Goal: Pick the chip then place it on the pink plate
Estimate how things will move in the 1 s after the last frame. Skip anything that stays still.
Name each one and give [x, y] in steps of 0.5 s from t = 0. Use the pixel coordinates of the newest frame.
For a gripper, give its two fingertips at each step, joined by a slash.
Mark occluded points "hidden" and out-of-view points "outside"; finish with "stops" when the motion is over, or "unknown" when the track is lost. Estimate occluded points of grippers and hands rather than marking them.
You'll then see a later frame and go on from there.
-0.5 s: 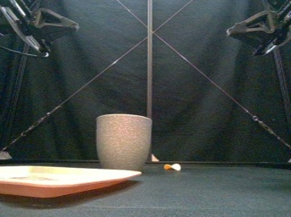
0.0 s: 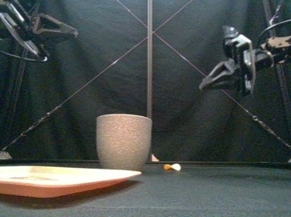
left gripper: [77, 32]/[76, 36] [75, 44]/[73, 47] [75, 46]/[73, 49]
right gripper: [200, 87]/[201, 89] [185, 129]/[196, 139] [170, 153]/[185, 161]

